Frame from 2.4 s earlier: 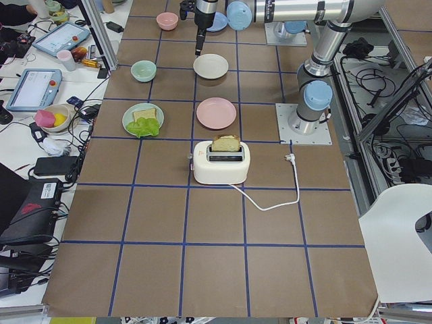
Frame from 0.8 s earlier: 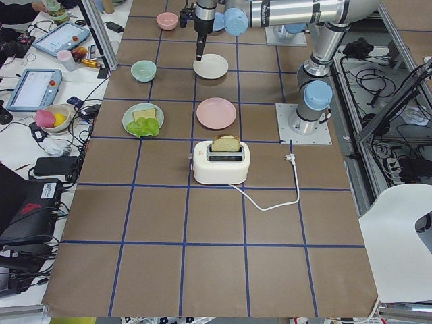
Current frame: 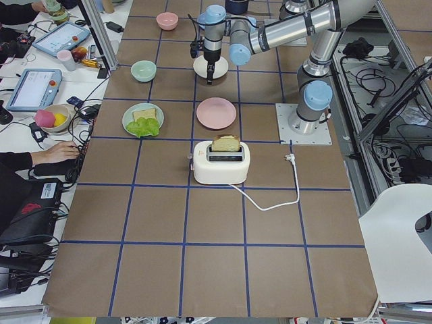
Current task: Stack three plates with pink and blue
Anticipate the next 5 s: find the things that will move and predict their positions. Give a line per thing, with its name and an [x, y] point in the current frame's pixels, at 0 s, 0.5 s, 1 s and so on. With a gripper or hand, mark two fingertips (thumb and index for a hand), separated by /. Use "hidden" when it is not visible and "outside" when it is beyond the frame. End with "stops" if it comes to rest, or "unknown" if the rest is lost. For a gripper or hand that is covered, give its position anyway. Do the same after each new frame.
blue plate: [213, 22] [213, 22] [213, 22] [213, 22] [213, 22] [213, 22] [213, 22] [213, 22] [212, 18] [211, 15] [210, 11]
left gripper: [209, 84]/[210, 81] [212, 88]/[212, 85] [215, 92]/[215, 88] [217, 95]/[217, 92] [216, 97]/[216, 94] [216, 100]/[216, 96] [216, 101]/[216, 98] [215, 102]/[215, 100] [215, 102]/[215, 100] [214, 101]/[214, 99] [212, 95]/[212, 93]
right gripper: outside outside outside [214, 3]/[214, 1] [213, 8]/[213, 5] [213, 13]/[213, 10] [212, 14]/[212, 12] [211, 14]/[211, 12] [211, 10]/[211, 8] [211, 6]/[211, 4] outside
human hand on the right: [70, 142]/[78, 146] [63, 135]/[72, 137] [55, 127]/[65, 129] [49, 121]/[60, 122] outside outside outside outside outside outside outside

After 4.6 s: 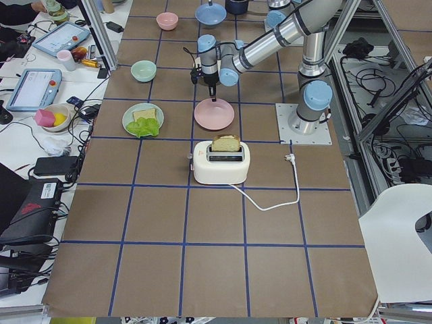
pink plate: [214, 114] [210, 105] [206, 96] [205, 85] [206, 74] [206, 62] [207, 59] [209, 61] [210, 62] stops
blue plate: [211, 14] [210, 10] [209, 6] stops
left gripper: [214, 101]/[214, 99] [211, 92]/[211, 90] [209, 83]/[209, 81] [208, 73]/[208, 71] [209, 63]/[209, 61] [210, 52]/[210, 50] [211, 49]/[211, 47] [212, 51]/[212, 49] stops

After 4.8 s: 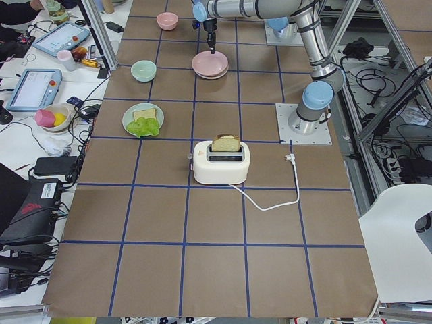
blue plate: [208, 5] [208, 5] [208, 5] [209, 5] [210, 13] [211, 21] [212, 29] [210, 46] [210, 55] [210, 60] [211, 64]
left gripper: [213, 53]/[213, 51] [212, 53]/[212, 51] [212, 53]/[212, 50] [208, 45]/[208, 41] [200, 44]/[200, 41] [191, 45]/[191, 42] [183, 46]/[183, 42] [188, 48]/[188, 44] [193, 51]/[193, 47] [196, 54]/[196, 50] [199, 56]/[199, 53]
right gripper: outside outside outside outside outside outside [212, 20]/[212, 18] [211, 34]/[211, 32] [211, 42]/[211, 39] [212, 45]/[212, 42] [212, 48]/[212, 44]

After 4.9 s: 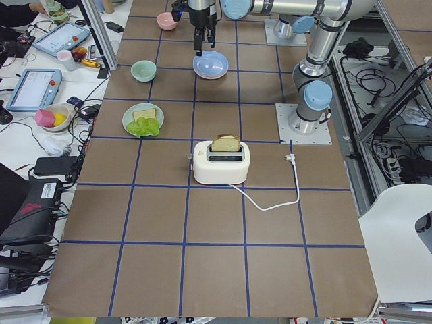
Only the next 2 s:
right gripper: [213, 48]/[213, 45] [210, 46]/[210, 43] [208, 44]/[208, 41] [206, 43]/[206, 40] [205, 43]/[205, 40]

